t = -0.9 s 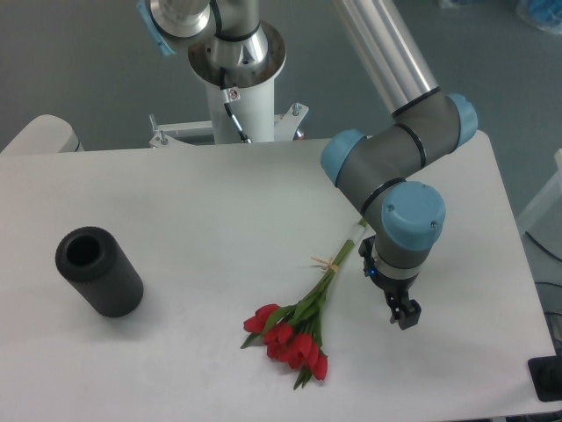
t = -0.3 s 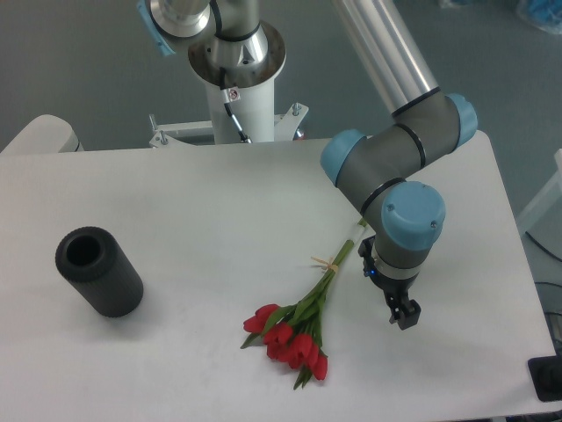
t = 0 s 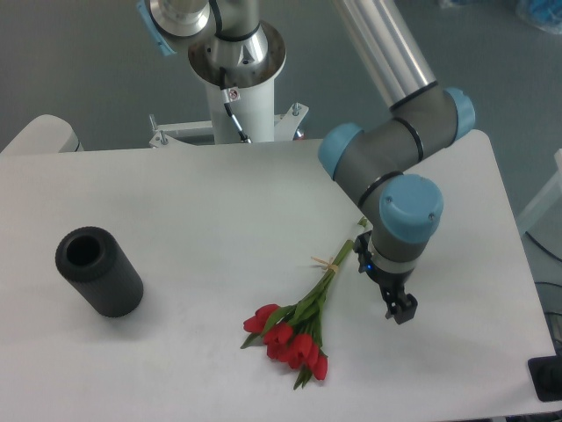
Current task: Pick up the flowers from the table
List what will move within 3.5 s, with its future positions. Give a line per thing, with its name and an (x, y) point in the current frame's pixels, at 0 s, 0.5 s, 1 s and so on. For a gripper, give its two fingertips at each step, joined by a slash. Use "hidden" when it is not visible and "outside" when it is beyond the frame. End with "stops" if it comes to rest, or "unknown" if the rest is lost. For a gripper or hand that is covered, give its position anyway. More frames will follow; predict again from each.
red tulip bouquet: (304, 315) (304, 315) (304, 315) (303, 314) (298, 309) (300, 307) (313, 303) (333, 320)
gripper: (391, 318)/(366, 276) (365, 290)/(336, 253) (339, 287)/(305, 256) (334, 296)/(298, 269) (316, 295)/(301, 286) (316, 290)/(316, 290) (331, 282)/(331, 282) (353, 300)/(353, 300)

